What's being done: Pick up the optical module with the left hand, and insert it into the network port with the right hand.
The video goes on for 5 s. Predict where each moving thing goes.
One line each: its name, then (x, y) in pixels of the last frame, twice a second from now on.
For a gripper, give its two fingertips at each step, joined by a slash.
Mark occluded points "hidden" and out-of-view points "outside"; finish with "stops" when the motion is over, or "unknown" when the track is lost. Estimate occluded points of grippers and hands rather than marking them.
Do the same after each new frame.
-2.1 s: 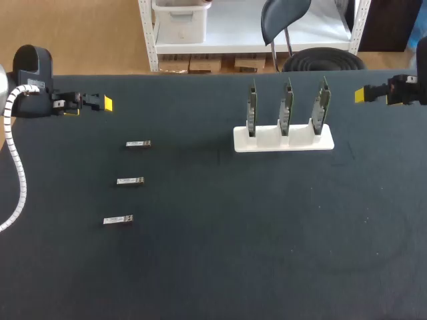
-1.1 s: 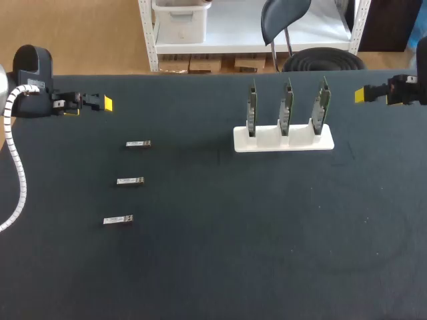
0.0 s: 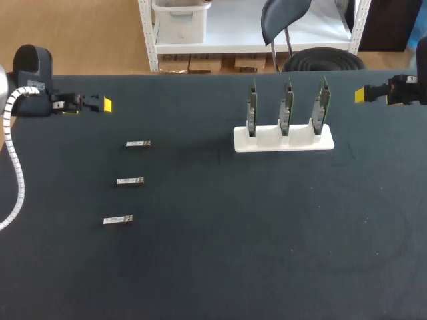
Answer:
silver optical module: (138, 144) (138, 144) (138, 144) (138, 144) (138, 144) (138, 144) (138, 144) (138, 144) (139, 141) (137, 115) (143, 65)
robot's left gripper: (77, 109)/(108, 107) (71, 90)/(97, 103) (98, 95)/(110, 121) (118, 114)/(116, 146) (125, 120)/(124, 148) (128, 126)/(130, 153) (125, 132)/(127, 158) (128, 136)/(130, 160) (129, 144)/(129, 150) (128, 123)/(130, 126) (128, 60)/(131, 62)

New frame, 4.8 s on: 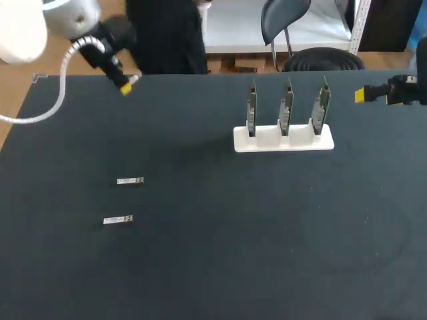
silver optical module: (132, 81) (160, 40) (195, 19) (233, 30) (252, 41) (257, 46) (258, 48) (258, 53) stops
robot's left gripper: (123, 87)/(126, 90) (145, 36)/(148, 38) (191, 29)/(194, 30) (233, 42)/(234, 45) (250, 54)/(250, 57) (256, 57)/(256, 60) (258, 59)/(258, 62) (256, 65)/(256, 68) stops
robot's right gripper: (358, 99)/(387, 101) (358, 99)/(387, 101) (358, 99)/(387, 101) (358, 99)/(387, 101) (358, 99)/(387, 101) (358, 99)/(387, 101) (358, 99)/(387, 101) (358, 99)/(387, 101) (355, 84)/(384, 80) (339, 68)/(360, 49) (316, 67)/(321, 40)

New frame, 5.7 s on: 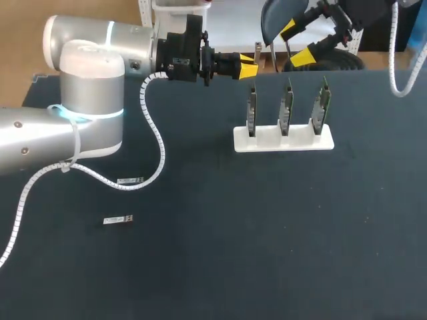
robot's left gripper: (256, 66)/(256, 69) (256, 66)/(256, 69) (256, 66)/(256, 69) (256, 66)/(256, 69) (256, 66)/(256, 69) (256, 66)/(256, 69) (256, 66)/(256, 69) (254, 61)/(256, 77) (240, 75)/(246, 96) (238, 88)/(244, 107) (239, 91)/(242, 113)
robot's right gripper: (292, 61)/(281, 38) (280, 54)/(269, 35) (274, 58)/(266, 37) (264, 60)/(259, 37) (259, 59)/(253, 37) (257, 57)/(252, 41) (255, 51)/(254, 47) (259, 50)/(259, 47) stops

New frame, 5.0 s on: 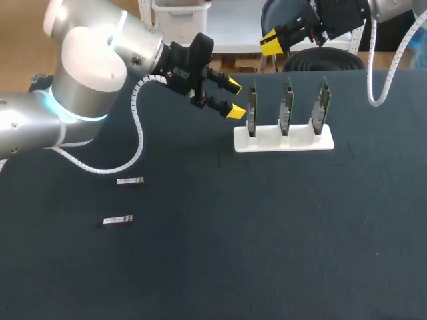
silver optical module: (264, 59) (263, 62) (262, 66) (257, 71) (256, 74) (255, 77) (254, 79) (254, 78) (254, 78) (255, 75) (255, 79)
robot's right gripper: (262, 50)/(262, 46) (263, 51)/(262, 47) (259, 58)/(258, 54) (254, 65)/(253, 61) (253, 69)/(252, 66) (250, 71)/(249, 67) (250, 73)/(249, 69) (251, 71)/(250, 67) (251, 72)/(250, 68) (252, 68)/(251, 64) (252, 72)/(252, 69)

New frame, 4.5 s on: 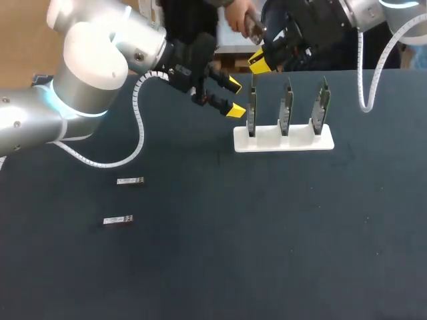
silver optical module: (256, 75) (255, 78) (255, 79) (254, 80) (254, 82) (254, 87) (253, 92) stops
robot's right gripper: (252, 68)/(251, 64) (252, 72)/(252, 68) (252, 70)/(251, 66) (252, 72)/(251, 68) (252, 75)/(251, 71) (253, 77)/(250, 62) (257, 74)/(254, 59) (250, 72)/(250, 71) (250, 77)/(250, 77) (250, 80)/(250, 80) (251, 83)/(251, 83)

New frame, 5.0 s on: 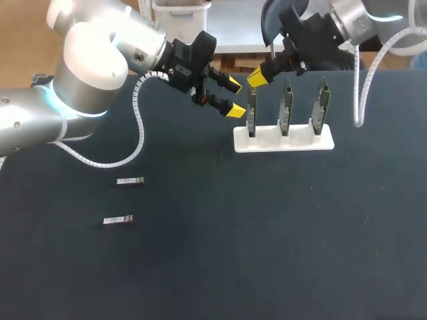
robot's left gripper: (239, 90)/(242, 112) (239, 90)/(242, 112) (239, 90)/(242, 112) (239, 90)/(242, 112) (239, 90)/(242, 112) (239, 90)/(242, 112) (239, 90)/(242, 112) (239, 90)/(242, 112) (239, 89)/(242, 112) (215, 83)/(218, 109) (165, 106)/(167, 137)
robot's right gripper: (251, 83)/(251, 83) (251, 83)/(251, 83) (251, 80)/(251, 80) (267, 66)/(267, 66) (288, 74)/(288, 74) (300, 76)/(299, 76) (304, 80)/(304, 80) (305, 85)/(301, 75) (307, 90)/(299, 71) stops

